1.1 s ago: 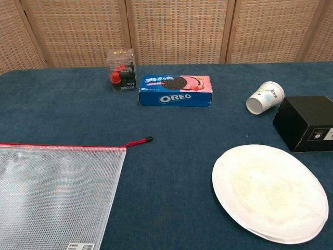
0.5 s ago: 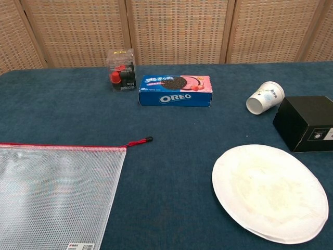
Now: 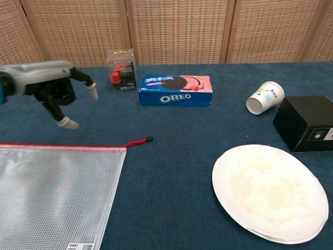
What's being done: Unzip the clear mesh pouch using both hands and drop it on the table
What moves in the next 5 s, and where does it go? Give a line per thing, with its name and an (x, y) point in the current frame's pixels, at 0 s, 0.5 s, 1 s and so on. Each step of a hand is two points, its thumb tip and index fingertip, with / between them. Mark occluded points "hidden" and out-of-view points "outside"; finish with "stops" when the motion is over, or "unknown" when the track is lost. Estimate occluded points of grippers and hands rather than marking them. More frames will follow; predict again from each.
clear mesh pouch with red zipper: (35, 197) (35, 197) (35, 197) (35, 197) (35, 197) (35, 197) (37, 197) (48, 193) (77, 182) (96, 172) (101, 169)
left robot hand: (78, 127)/(96, 100) (129, 129)/(135, 121) (138, 139)/(143, 133) (140, 145)/(144, 139) (140, 145)/(143, 140) (141, 146)/(143, 142) (141, 144)/(142, 141) (146, 129)/(148, 126) (160, 101)/(162, 97) (167, 81)/(168, 78) (168, 77)/(169, 73)
right robot hand: outside outside outside outside outside outside outside outside outside (256, 114)/(240, 88) (205, 120)/(200, 105)

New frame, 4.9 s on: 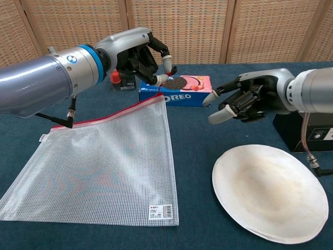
clear mesh pouch with red zipper: (100, 169) (104, 168) (109, 167) (111, 166) (112, 166) (113, 166) (118, 163) (130, 150) (143, 137) (159, 117) (174, 97)
left robot hand: (168, 77)/(169, 73) (172, 76)/(173, 72) (175, 74)/(176, 69) (176, 73)/(177, 69) (177, 75)/(177, 70) (178, 75)/(178, 71) (174, 75)/(175, 71) (159, 75)/(159, 71) (145, 76)/(145, 72) (120, 71)/(121, 67) (90, 65)/(91, 61)
right robot hand: (209, 120)/(203, 105) (186, 118)/(188, 105) (172, 111)/(176, 102) (168, 105)/(173, 98) (168, 102)/(173, 97) (168, 102)/(173, 98) (169, 96)/(174, 92) (175, 81)/(178, 77) (179, 61)/(182, 57) (203, 41)/(206, 37) (234, 32)/(238, 30)

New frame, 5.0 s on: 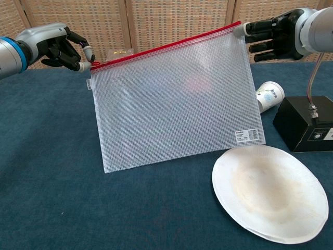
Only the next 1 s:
clear mesh pouch with red zipper: (174, 97) (180, 97) (168, 133)
left robot hand: (90, 65)/(91, 61) (83, 62)/(84, 58) (82, 76)/(86, 29)
right robot hand: (234, 32)/(238, 30) (246, 37)/(250, 34) (241, 56)/(255, 33)

